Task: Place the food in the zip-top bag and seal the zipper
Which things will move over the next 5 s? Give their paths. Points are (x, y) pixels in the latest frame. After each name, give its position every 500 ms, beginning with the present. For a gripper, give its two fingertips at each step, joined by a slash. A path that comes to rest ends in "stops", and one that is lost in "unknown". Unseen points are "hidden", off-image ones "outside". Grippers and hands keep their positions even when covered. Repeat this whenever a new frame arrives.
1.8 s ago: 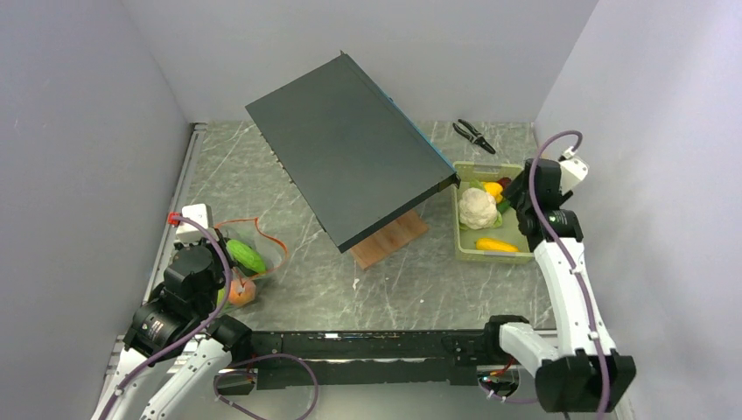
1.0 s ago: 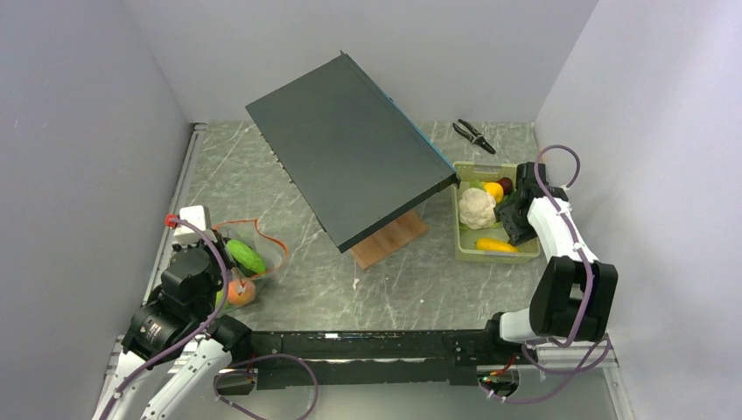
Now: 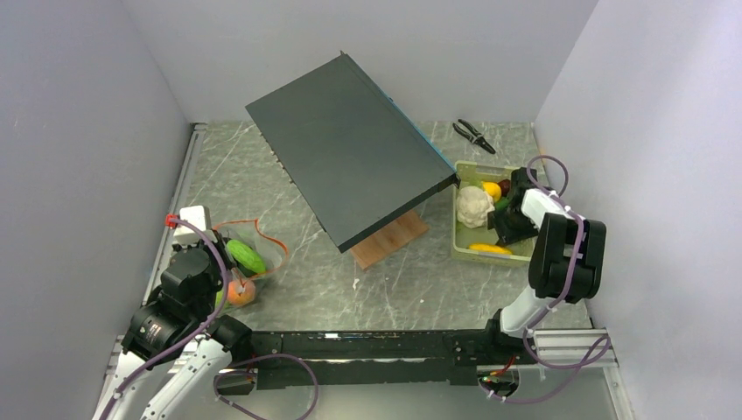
long yellow squash: (490, 249) (487, 245) (487, 245) (487, 246) (487, 246) (484, 243) (485, 241) (500, 201) (448, 174) (328, 184) (257, 222)
robot's right gripper: (491, 230)/(498, 245) (503, 210)/(514, 233) (486, 228)/(492, 241) (481, 229)/(490, 248) (483, 230)/(491, 250) (477, 241)/(483, 256) (478, 240)/(483, 255) (489, 212)/(496, 228) (475, 139)/(486, 147) (286, 208)/(303, 200) (251, 233)/(270, 224)

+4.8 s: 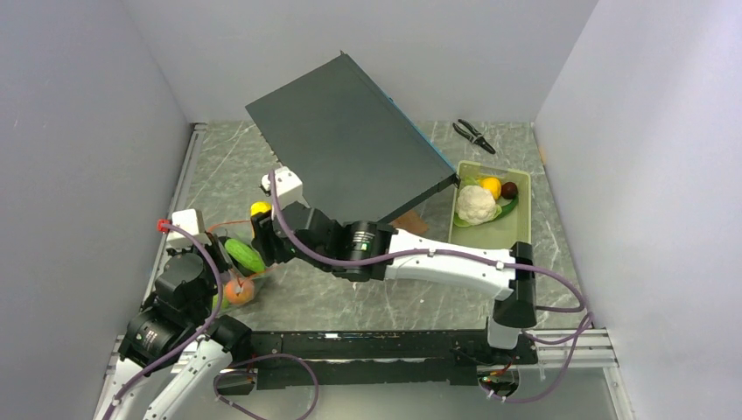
clear zip-top bag with orange zipper: (240, 262) (240, 262) (239, 264) (241, 264) (245, 263) (249, 263) (277, 274) (288, 280) stops
long yellow squash: (261, 219) (247, 228) (243, 250) (247, 256) (254, 256) (258, 255) (291, 264) (306, 273) (303, 273) stops
light green cucumber: (245, 255) (245, 256) (240, 259) (239, 262) (240, 263) (242, 260) (271, 271) (283, 278) (281, 278) (281, 280) (284, 285)
orange peach: (239, 290) (239, 290) (239, 290) (238, 290) (239, 290) (245, 290) (280, 302) (287, 306) (286, 306) (288, 307) (301, 310)
round green lime: (217, 299) (217, 299) (217, 299) (216, 297) (216, 296) (222, 294) (256, 307) (260, 310) (259, 310) (265, 314) (286, 322)
dark purple eggplant: hidden hidden hidden hidden (238, 252) (242, 250) (267, 260) hidden hidden (284, 272) (284, 280)
robot's left gripper: (214, 235)/(214, 235) (214, 235)/(214, 235) (214, 235)/(214, 235) (213, 235)/(213, 235) (217, 234)/(217, 234) (218, 231)/(218, 231) (260, 246)/(260, 246) (274, 248)/(274, 248) (272, 252)/(272, 252) (267, 252)/(267, 252) (255, 256)/(256, 255)
robot's right gripper: (256, 240)/(274, 229) (247, 243)/(265, 234) (244, 254)/(269, 241) (251, 257)/(277, 243) (307, 264)/(331, 245) (354, 303)/(370, 282) (326, 321)/(341, 297) (290, 321)/(313, 299) (284, 306)/(309, 298) (278, 305)/(303, 296) (288, 290)/(290, 290)

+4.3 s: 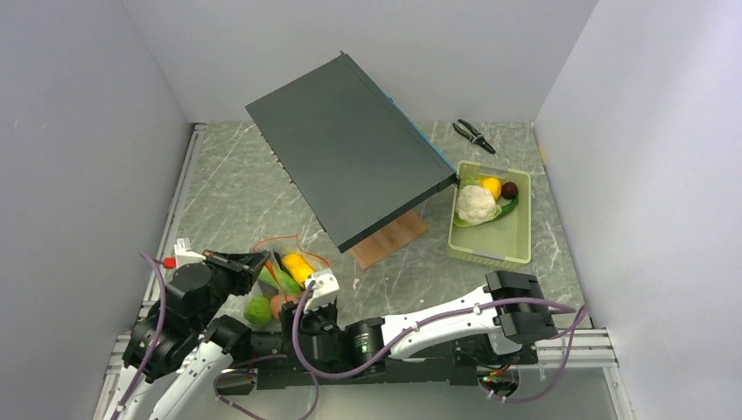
clear zip-top bag with orange zipper: (288, 281) (289, 282) (291, 283) (303, 284) (310, 280) (318, 284) (321, 286) (321, 288) (320, 292) (317, 298) (317, 299)
light green cucumber: (279, 278) (283, 284) (286, 289) (300, 287) (306, 285) (315, 289) (319, 291) (317, 294) (313, 300) (311, 305) (311, 306)
orange peach: (284, 306) (297, 309) (309, 312) (323, 305) (330, 298) (341, 296) (345, 295) (344, 298) (343, 303) stops
round green lime: (259, 311) (280, 320) (301, 328) (317, 326) (326, 324) (342, 322) (351, 322) (350, 325) (347, 329) stops
dark purple eggplant: (284, 269) (284, 277) (284, 285) hidden hidden (310, 299) (310, 300) (309, 303) (309, 307) (310, 312) (311, 313)
robot's left gripper: (267, 252)/(267, 252) (265, 252)/(265, 252) (227, 263)/(244, 254) (286, 255)/(302, 278) (302, 258)/(310, 292) (311, 266)/(311, 266) (311, 265)/(311, 265) (314, 272)/(314, 272) (305, 253)/(317, 277) (330, 260)/(330, 287) (334, 271)/(333, 286)
robot's right gripper: (280, 310)/(306, 301) (286, 292)/(287, 292) (304, 287)/(305, 286) (320, 286)/(320, 284) (327, 277)/(327, 276) (327, 281)/(330, 269) (330, 286)/(340, 265) (324, 276)/(326, 270) (328, 283)/(328, 282) (328, 287)/(328, 287) (326, 289)/(326, 289)

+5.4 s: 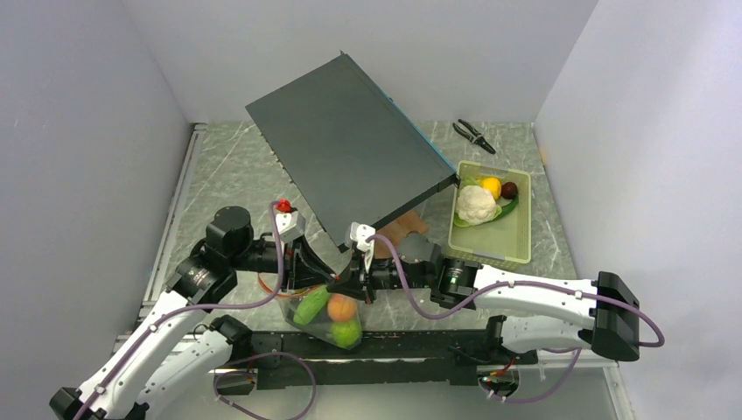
clear zip-top bag with orange zipper: (317, 299) (324, 300) (331, 300) (337, 298) (343, 290) (355, 284) (372, 280) (367, 290) (325, 304) (292, 306) (290, 307)
long yellow squash: (311, 280) (314, 282) (316, 285) (320, 287) (322, 288) (331, 282) (349, 277) (347, 285) (306, 294) (267, 292) (261, 293)
light green cucumber: (312, 305) (318, 305) (324, 304) (331, 302) (338, 298) (351, 290) (370, 287) (365, 296) (321, 308) (281, 309) (271, 308)
orange peach: (342, 307) (348, 304) (354, 301) (359, 297) (365, 289) (377, 284) (396, 280) (393, 290) (351, 308) (311, 311) (301, 314)
round green lime: (345, 332) (356, 326) (367, 320) (374, 314) (381, 303) (390, 297) (406, 296) (407, 305) (371, 324) (337, 322) (327, 323)
dark purple eggplant: (312, 313) (321, 313) (331, 313) (337, 312) (341, 309) (348, 303) (364, 298) (367, 306) (331, 321) hidden hidden
robot's left gripper: (334, 275)/(334, 279) (332, 273)/(332, 273) (324, 273)/(324, 273) (326, 279)/(326, 279) (325, 279)/(325, 279) (320, 267)/(320, 267) (316, 273)/(316, 273) (304, 272)/(315, 291) (246, 261)/(268, 288) (210, 279)/(227, 283) (244, 287)/(256, 262)
robot's right gripper: (327, 289)/(327, 289) (329, 279)/(329, 279) (342, 273)/(342, 273) (333, 292)/(336, 280) (332, 277)/(332, 277) (380, 244)/(380, 244) (412, 240)/(412, 240) (399, 252)/(399, 252) (335, 290)/(335, 290) (278, 275)/(279, 274) (273, 276)/(273, 276)

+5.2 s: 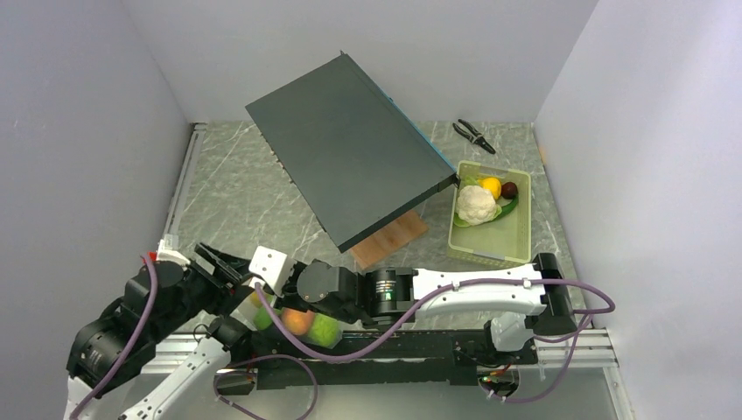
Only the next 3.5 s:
clear zip-top bag with orange zipper: (289, 311) (285, 311) (281, 274) (280, 246) (287, 250) (269, 257) (254, 260) (252, 261)
long yellow squash: (260, 297) hidden hidden hidden (293, 230) (267, 236) (256, 240) (255, 241)
light green cucumber: (268, 311) (266, 309) (269, 271) (274, 241) (285, 247) (264, 259) (255, 263) (254, 263)
orange peach: (298, 319) (295, 321) (290, 289) (290, 263) (294, 263) (277, 266) (269, 267) (269, 267)
round green lime: (322, 331) (317, 335) (310, 305) (307, 281) (313, 273) (300, 271) (294, 272) (293, 273)
dark purple eggplant: hidden hidden hidden (283, 253) (306, 247) (293, 243) (285, 242) (284, 242)
robot's left gripper: (252, 287)/(263, 264) (262, 270)/(263, 269) (262, 234)/(262, 234) (285, 208)/(285, 208) (273, 245)/(273, 245) (213, 257)/(230, 251) (158, 235)/(198, 218) (99, 242)/(143, 239)
robot's right gripper: (273, 279)/(273, 279) (275, 282)/(275, 281) (297, 282)/(319, 242) (345, 263)/(371, 225) (349, 265)/(375, 227) (348, 266)/(375, 229) (415, 209)/(460, 198) (462, 181)/(511, 180)

